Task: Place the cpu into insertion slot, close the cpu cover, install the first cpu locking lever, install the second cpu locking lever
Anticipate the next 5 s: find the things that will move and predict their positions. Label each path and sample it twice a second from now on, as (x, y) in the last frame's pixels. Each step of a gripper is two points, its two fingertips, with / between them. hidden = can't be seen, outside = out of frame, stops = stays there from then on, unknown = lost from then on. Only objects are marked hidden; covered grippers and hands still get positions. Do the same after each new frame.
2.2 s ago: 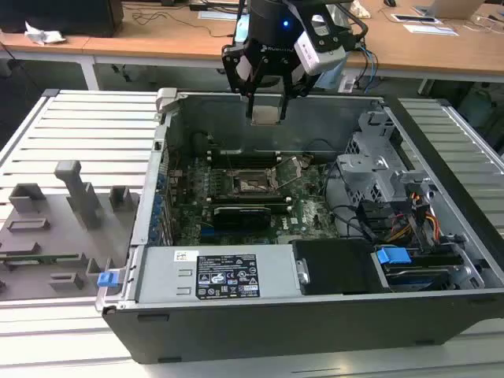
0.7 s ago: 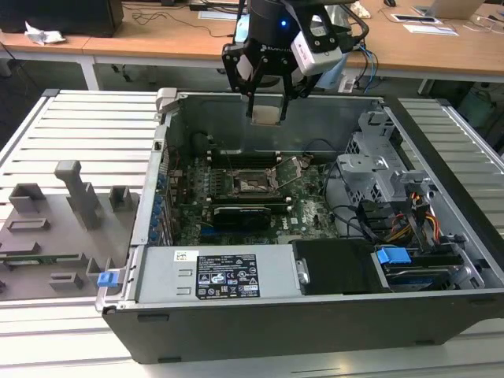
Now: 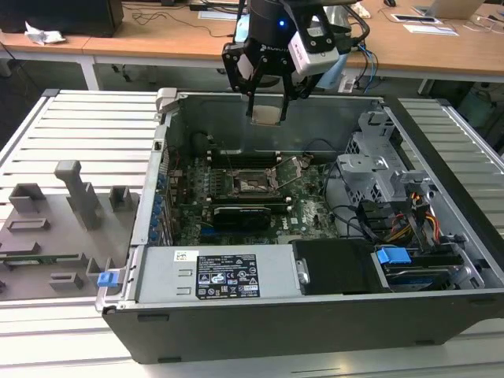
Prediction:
gripper: (279, 129)/(251, 126) (279, 129)/(252, 126) (279, 129)/(252, 125) (280, 129)/(253, 125) (280, 130)/(253, 125) (281, 131)/(254, 124) (281, 132)/(255, 124) (282, 133)/(256, 124) (281, 137)/(256, 128) stops

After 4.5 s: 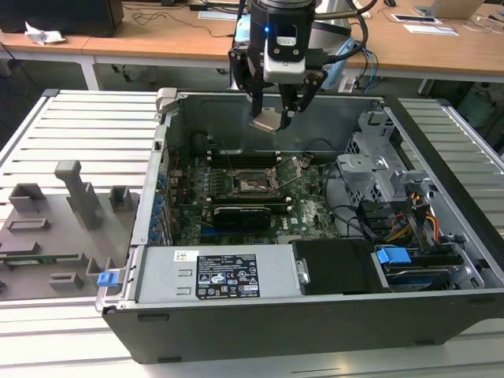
gripper: (281, 137)/(257, 128) (282, 138)/(258, 128) (282, 139)/(259, 128) (282, 140)/(260, 127) (282, 140)/(261, 128) (282, 141)/(262, 128) (282, 142)/(262, 128) (282, 142)/(263, 128) (281, 143)/(264, 128) stops

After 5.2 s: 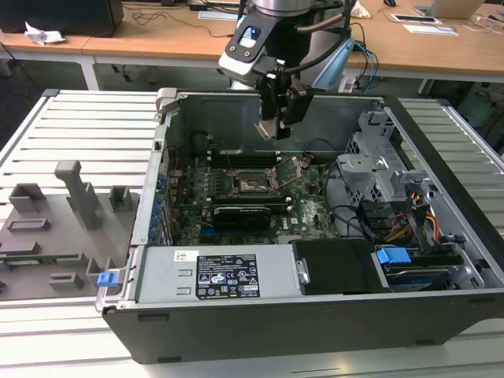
silver cpu chip: (272, 129) (273, 131) (273, 132) (274, 134) (272, 137) (269, 141) (265, 145) (262, 151) (261, 155) (260, 158) (260, 161)
gripper: (280, 148)/(267, 132) (279, 151)/(269, 133) (278, 152)/(271, 135) (278, 154)/(271, 136) (275, 157)/(271, 140) (270, 160)/(266, 143) (266, 165)/(263, 148) (262, 171)/(259, 153) (262, 175)/(258, 157) (261, 178)/(257, 161) (261, 180)/(257, 163)

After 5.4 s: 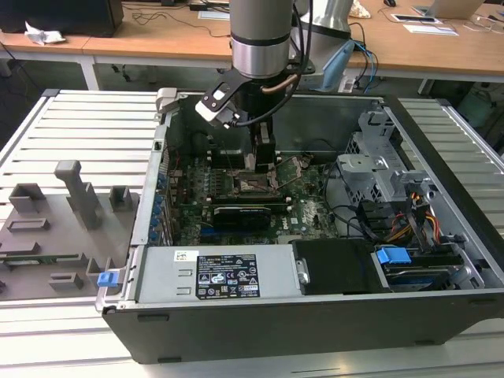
silver cpu chip: (259, 162) (259, 164) (259, 166) (258, 169) (258, 171) (257, 173) (256, 175) stops
gripper: (261, 182)/(257, 164) (260, 184)/(257, 166) (260, 185)/(257, 168) (260, 187)/(256, 170) (259, 187)/(256, 170) (258, 190)/(255, 173) (257, 192)/(254, 176) stops

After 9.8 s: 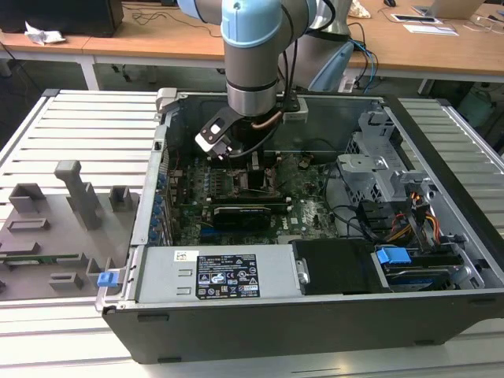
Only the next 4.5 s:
gripper: (254, 200)/(252, 183) (254, 201)/(252, 182) (254, 201)/(251, 182) (254, 200)/(251, 181) (254, 199)/(251, 180) (254, 198)/(251, 179) (253, 194)/(252, 181) (253, 189)/(253, 188) stops

